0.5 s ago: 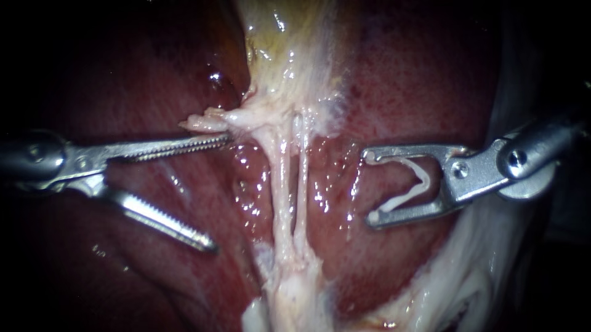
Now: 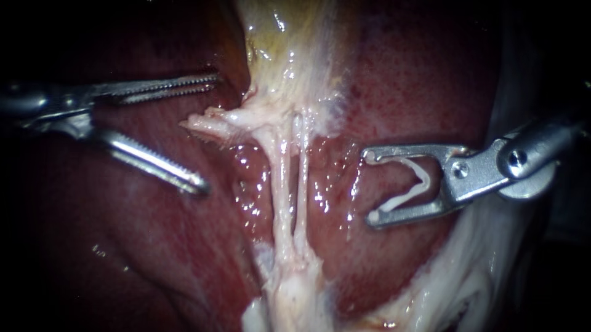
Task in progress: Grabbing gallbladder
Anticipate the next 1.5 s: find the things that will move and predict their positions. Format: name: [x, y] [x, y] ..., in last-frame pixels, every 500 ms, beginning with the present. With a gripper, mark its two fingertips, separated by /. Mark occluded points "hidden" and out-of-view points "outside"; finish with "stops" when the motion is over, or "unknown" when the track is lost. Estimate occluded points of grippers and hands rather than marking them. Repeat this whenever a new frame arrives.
left gripper: [218, 80]/[205, 189] [243, 96]/[236, 158] [239, 111]/[241, 131] [215, 86]/[218, 97]

